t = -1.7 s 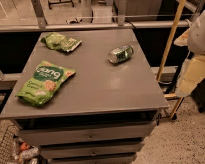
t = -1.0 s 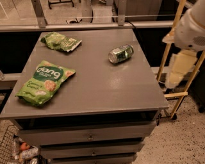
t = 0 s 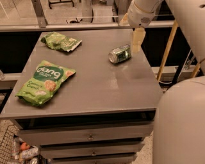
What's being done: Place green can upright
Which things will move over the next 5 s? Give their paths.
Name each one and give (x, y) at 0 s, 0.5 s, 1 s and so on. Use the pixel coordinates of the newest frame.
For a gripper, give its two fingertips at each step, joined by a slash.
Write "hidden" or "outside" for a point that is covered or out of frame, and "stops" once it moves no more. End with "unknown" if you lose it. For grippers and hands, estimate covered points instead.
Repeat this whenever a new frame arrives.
green soda can: (121, 54) (121, 54) (121, 54) (121, 54) (121, 54) (121, 54) (120, 54) (119, 53) (117, 49) (114, 43) (114, 43)
robot gripper: (134, 55)/(120, 25) (130, 56)/(117, 28) (128, 58)/(118, 31) (129, 59)/(119, 33) (129, 61)/(119, 35) (128, 61)/(119, 39) (124, 60)/(120, 48) (123, 59)/(119, 47) (121, 54)/(117, 42) (119, 49)/(114, 35) (120, 48)/(113, 35)

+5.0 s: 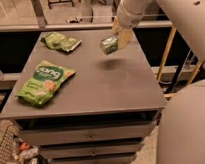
green soda can: (114, 43) (115, 42) (114, 41) (114, 40) (115, 38) (117, 38) (116, 39) (115, 39) (116, 39) stops
robot gripper: (120, 48)/(113, 35) (122, 47)/(112, 35) (122, 46)/(110, 35) (122, 44)/(108, 34) (123, 40)/(109, 32) (124, 39)/(110, 33) (123, 39)/(110, 35) (122, 38)/(109, 36) (119, 37)/(110, 37) (117, 36)/(111, 39) (116, 35)/(111, 40)

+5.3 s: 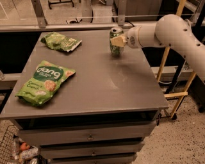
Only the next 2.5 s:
green soda can: (117, 41) (115, 43) (115, 43) (113, 44) (111, 45) (110, 45)
robot gripper: (115, 36)/(111, 42) (114, 38)/(110, 44) (113, 38)/(110, 44) (112, 38)/(108, 45) (110, 36)/(104, 48) (109, 35)/(102, 50)

